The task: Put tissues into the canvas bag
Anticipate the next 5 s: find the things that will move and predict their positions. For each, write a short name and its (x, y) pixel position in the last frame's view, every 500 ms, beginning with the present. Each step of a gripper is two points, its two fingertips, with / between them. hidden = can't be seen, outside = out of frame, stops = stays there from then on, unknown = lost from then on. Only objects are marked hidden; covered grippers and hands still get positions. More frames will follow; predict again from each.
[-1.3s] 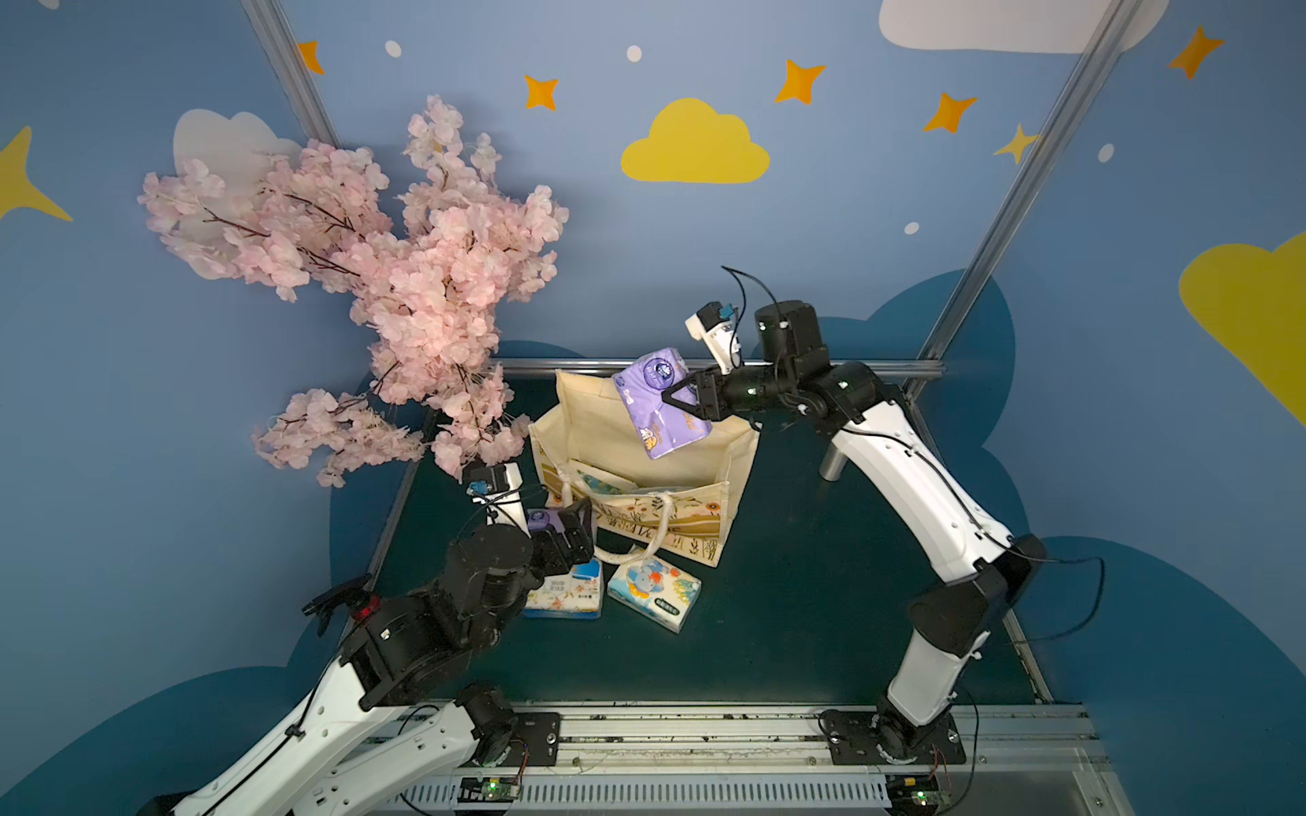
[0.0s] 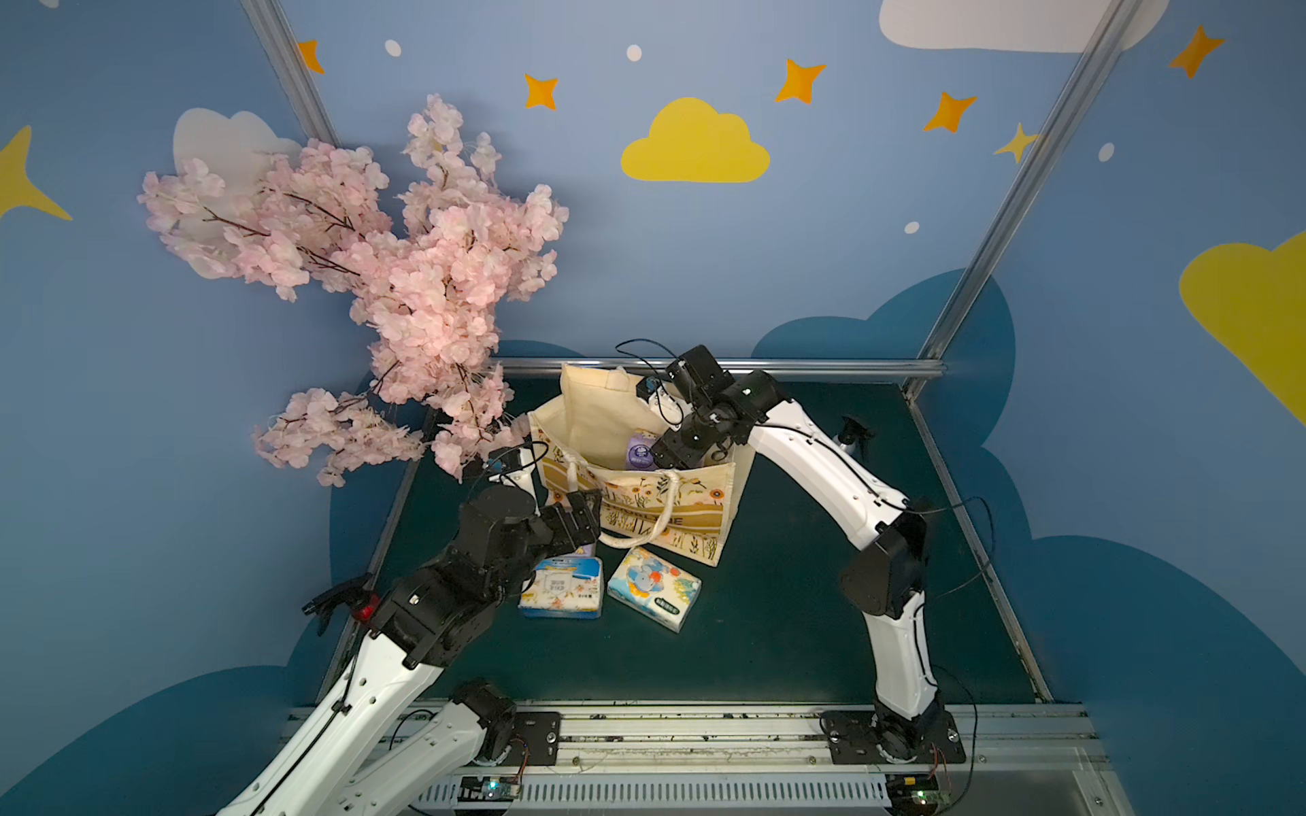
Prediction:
left gripper: (600, 492)/(598, 518) (617, 538)/(615, 562) (634, 584)/(632, 607) (651, 630)/(649, 651) (661, 617)/(657, 638) (669, 599)/(663, 623) (676, 585)/(668, 609) (680, 587)/(674, 611) (693, 609)/(686, 632) (688, 599)/(682, 622) (682, 590)/(675, 610)
right gripper: (651, 451)/(663, 467) (694, 486)/(703, 505) (738, 520)/(743, 542) (782, 555)/(784, 579) (738, 579)/(744, 601) (702, 580)/(711, 600) (674, 583)/(684, 602) (681, 599)/(689, 617) (700, 635)/(709, 651) (697, 620)/(706, 636) (692, 598)/(700, 614)

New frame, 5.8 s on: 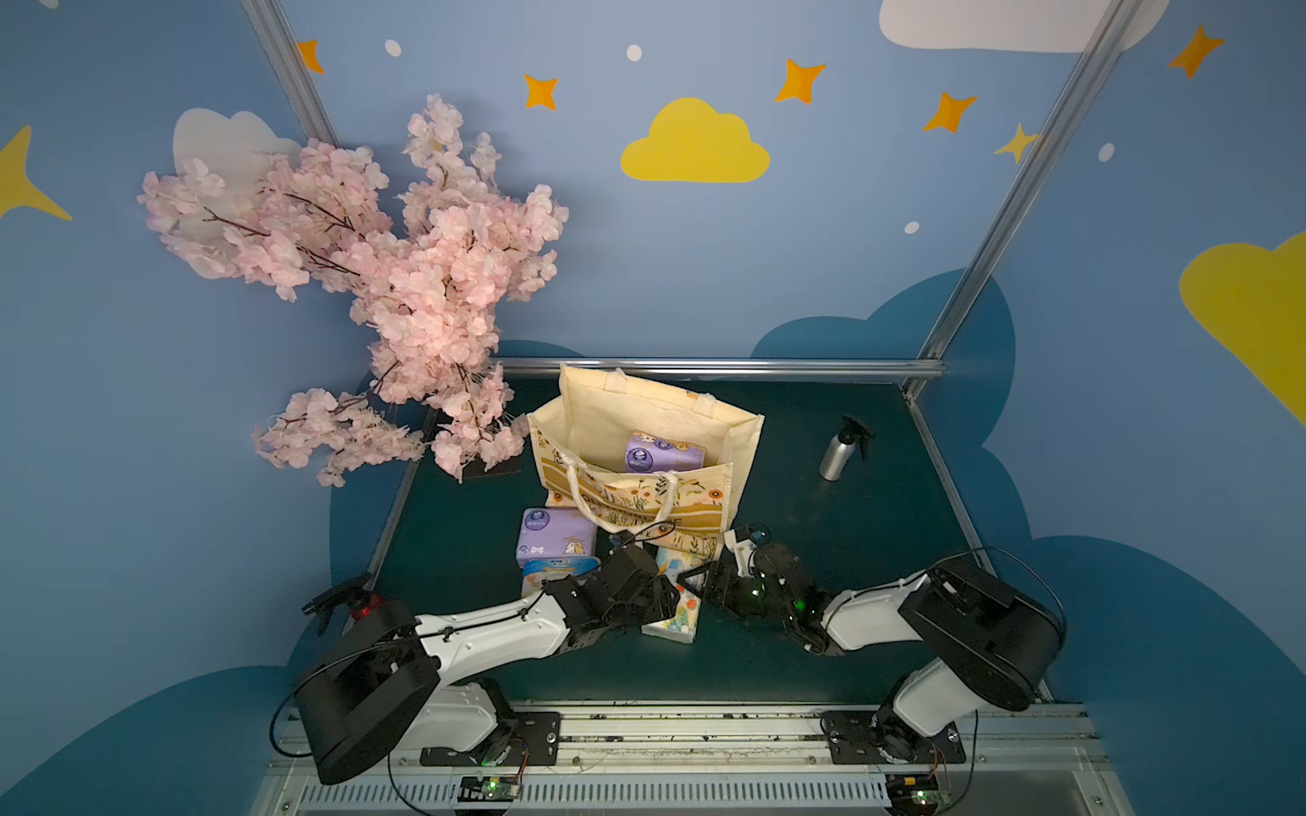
multicoloured tissue pack: (675, 596) (682, 596) (707, 589) (742, 574) (784, 534) (780, 446) (694, 383) (653, 414) (650, 442) (649, 456) (647, 459)
left gripper: (680, 590)/(671, 610) (690, 590)/(680, 610) (686, 579)/(678, 601) (673, 577)/(668, 598) (652, 580)/(648, 600) (644, 574)/(642, 596) (638, 570)/(635, 592) (623, 569)/(624, 592) (607, 566)/(611, 592) (586, 556)/(592, 585) (557, 554)/(567, 579)
right gripper: (678, 577)/(688, 596) (682, 579)/(692, 600) (708, 573)/(717, 592) (744, 558)/(752, 576) (787, 517)/(795, 536) (784, 429)/(792, 448) (692, 368)/(702, 385) (645, 404)/(657, 419) (642, 441)/(654, 454) (643, 448)/(658, 462) (661, 425)/(679, 447)

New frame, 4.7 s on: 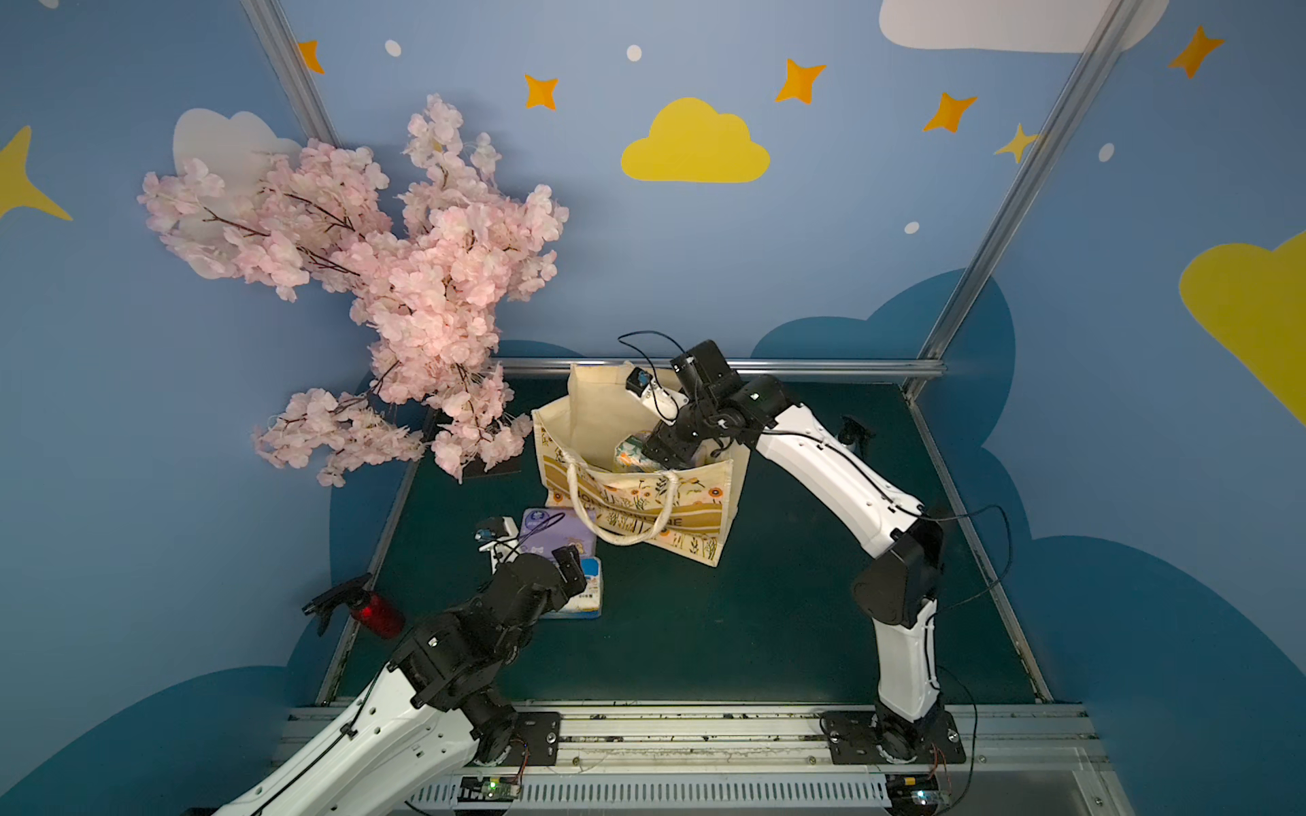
blue and white tissue pack: (561, 588) (561, 588) (561, 588) (564, 587) (587, 585) (637, 585) (649, 583) (649, 583) (650, 583) (656, 579) (662, 577)
left gripper: (578, 551)/(586, 581) (547, 555)/(557, 577) (556, 567)/(564, 588) (567, 574)/(574, 595) (592, 575)/(595, 596) (643, 581)/(638, 603) (640, 577)/(634, 601) (631, 573)/(625, 597) (650, 574)/(640, 594) (660, 578)/(646, 596) (665, 579)/(651, 597)
right gripper: (641, 447)/(657, 461) (671, 414)/(690, 441) (745, 478)/(759, 510) (799, 542)/(805, 576) (800, 584)/(802, 613) (775, 601)/(777, 627) (735, 591)/(737, 618) (696, 574)/(700, 599) (670, 577)/(682, 594) stops

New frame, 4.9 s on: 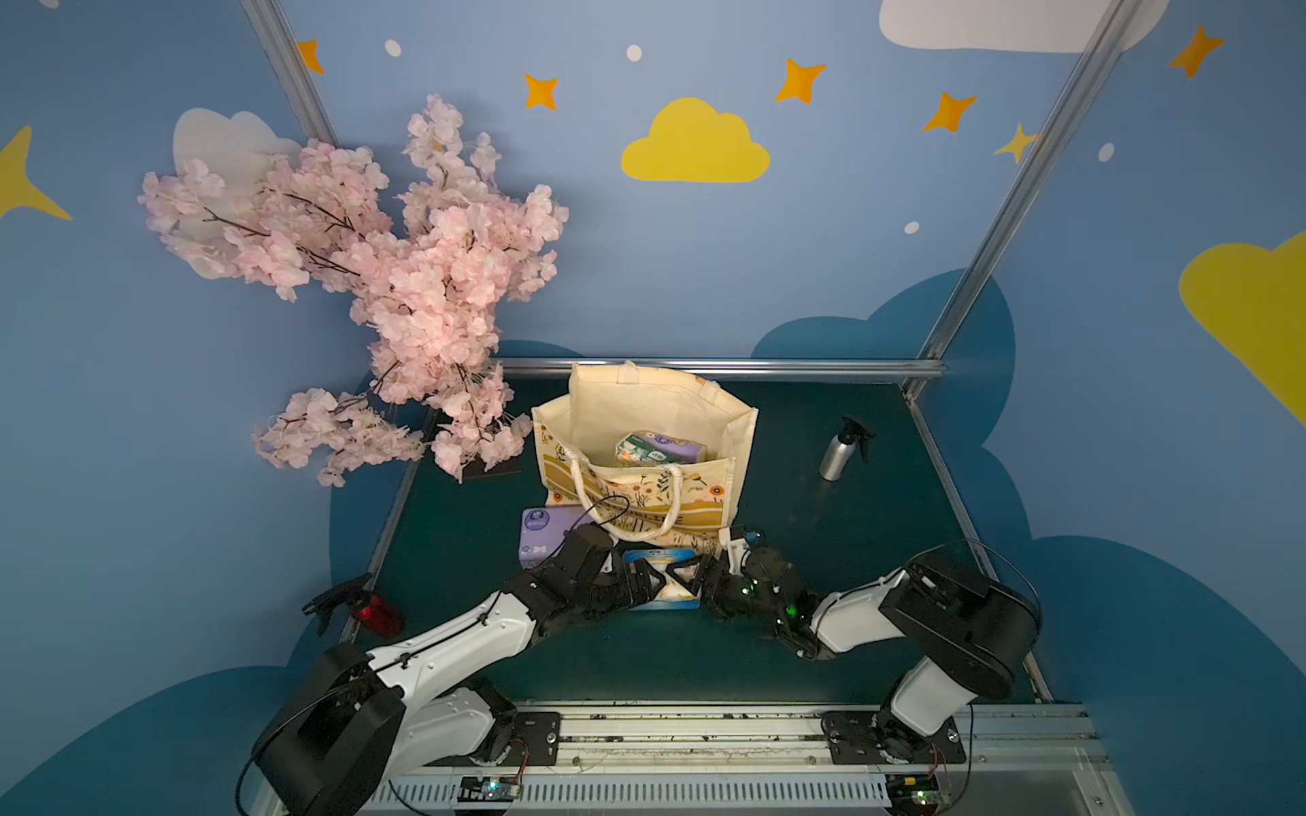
blue and white tissue pack: (661, 577) (668, 574) (674, 570) (708, 561) (768, 553) (804, 486) (750, 407) (633, 369) (616, 402) (616, 437) (616, 441)
left gripper: (665, 579)/(651, 598) (666, 576)/(653, 595) (667, 572)/(655, 592) (653, 569)/(647, 591) (634, 578)/(630, 598) (622, 581)/(620, 601) (612, 580)/(612, 600) (600, 575)/(600, 598) (588, 571)/(590, 594) (575, 563)/(579, 585) (552, 550)/(558, 572)
right gripper: (667, 567)/(680, 590) (677, 567)/(688, 587) (686, 567)/(696, 584) (722, 560)/(732, 576) (782, 552)/(792, 569) (822, 490)/(832, 507) (770, 410)/(780, 425) (649, 367)/(659, 379) (624, 394)/(637, 408) (608, 430)/(620, 443) (630, 410)/(645, 425)

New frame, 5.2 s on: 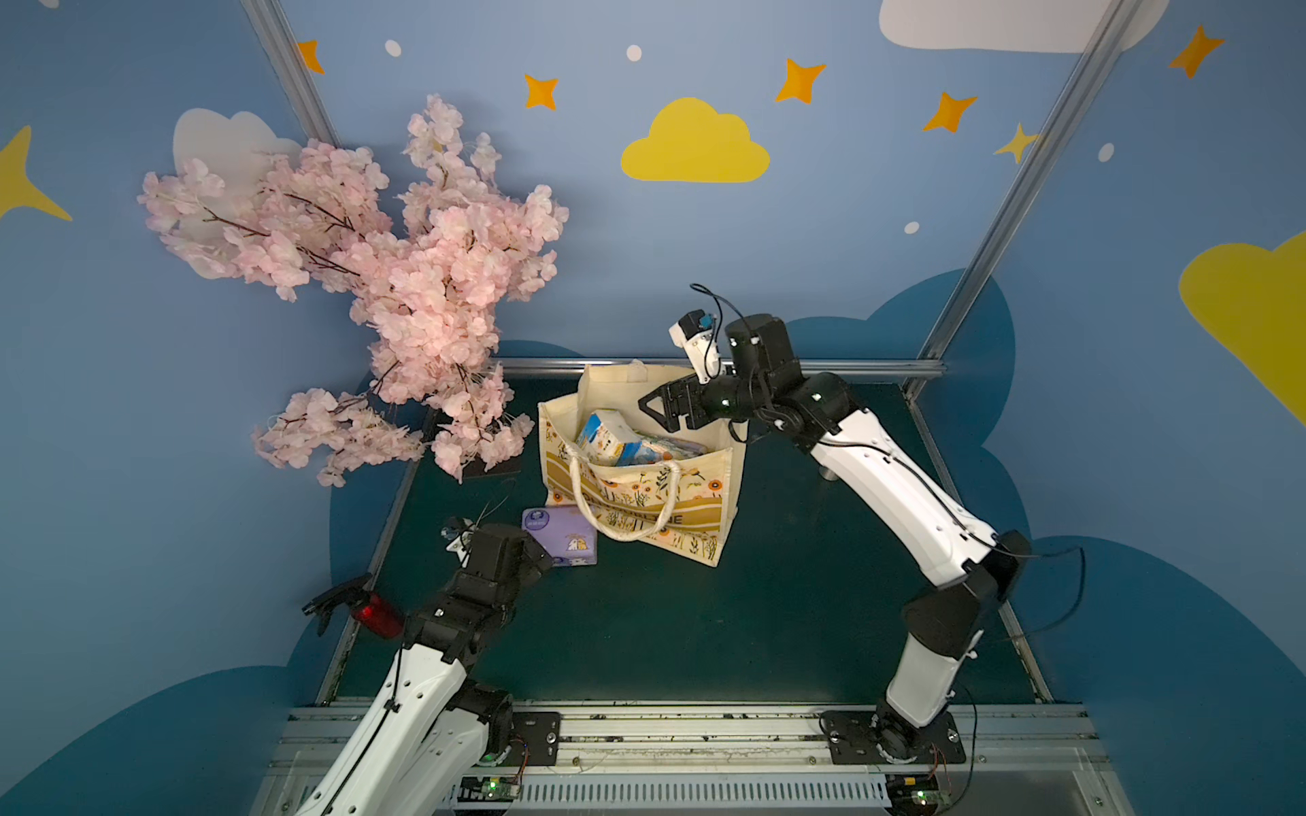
purple tissue pack: (557, 537) (557, 537) (557, 537) (557, 537) (557, 537) (557, 537) (572, 540) (601, 548) (620, 555) (638, 563) (650, 569)
left gripper: (543, 545)/(549, 567) (540, 533)/(548, 553) (555, 525)/(561, 545) (578, 532)/(583, 551) (575, 537)/(581, 557) (550, 527)/(558, 546) (571, 522)/(572, 542) (600, 534)/(591, 553) (612, 547)/(604, 568) (624, 561)/(617, 583) (635, 569)/(628, 592)
right gripper: (639, 402)/(655, 418) (728, 469)/(739, 493) (763, 560)/(771, 587) (742, 603)/(751, 628) (711, 600)/(719, 625) (683, 592)/(692, 617) (678, 592)/(687, 617) (678, 588)/(687, 613) (670, 583)/(681, 606) stops

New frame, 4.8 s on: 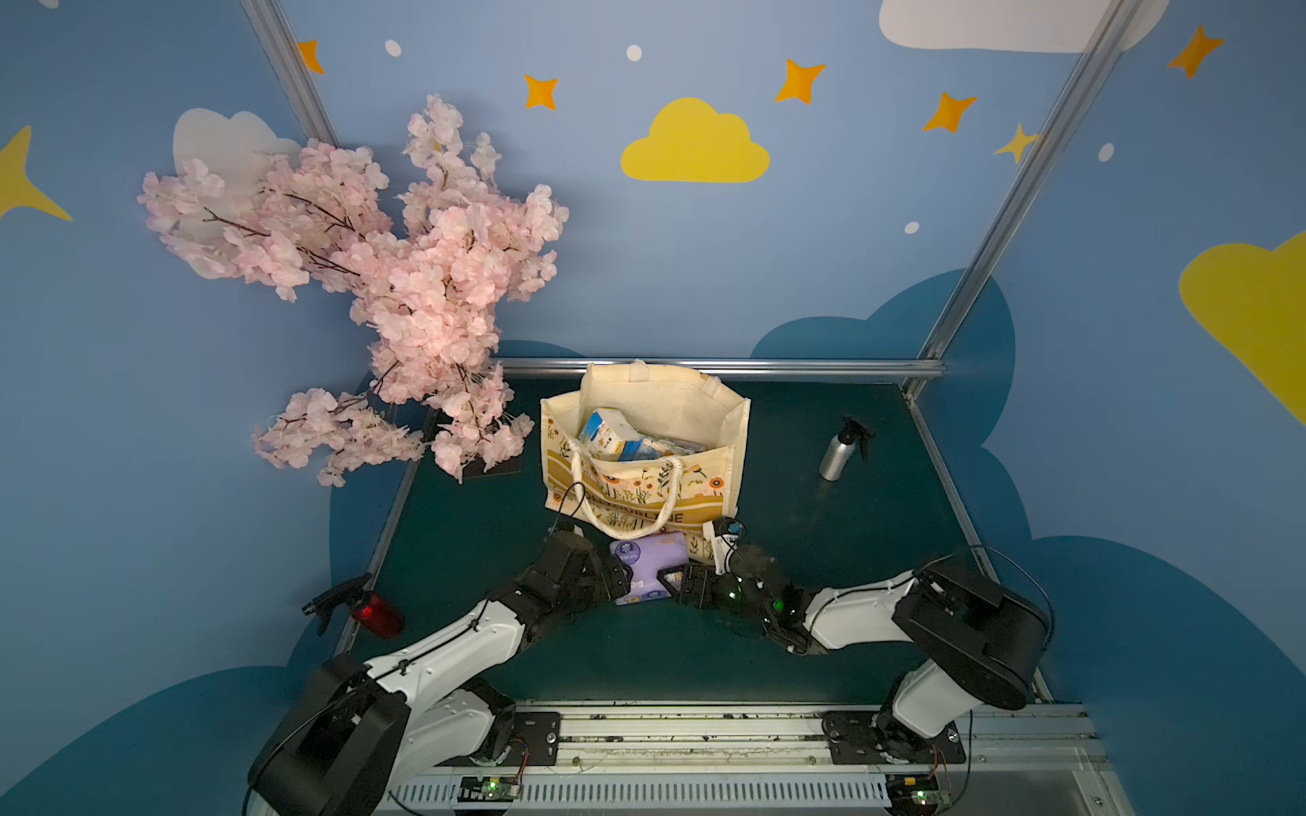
purple tissue pack: (649, 567) (652, 572) (655, 577) (657, 581) (656, 578) (655, 576) (657, 577) (659, 577) (657, 577) (660, 576) (681, 570)
left gripper: (631, 569)/(624, 592) (641, 570)/(633, 592) (651, 571)/(642, 593) (659, 571)/(649, 594) (661, 573)/(650, 595) (660, 569)/(650, 593) (661, 569)/(650, 593) (663, 571)/(653, 594) (662, 570)/(651, 594) (656, 566)/(648, 592) (634, 575)/(629, 598)
right gripper: (657, 575)/(671, 594) (676, 581)/(686, 601) (695, 587)/(701, 608) (704, 588)/(707, 611) (673, 571)/(683, 595) (664, 566)/(675, 588) (668, 569)/(678, 589) (671, 569)/(681, 590) (673, 571)/(683, 590) (677, 570)/(687, 588) (700, 566)/(711, 583)

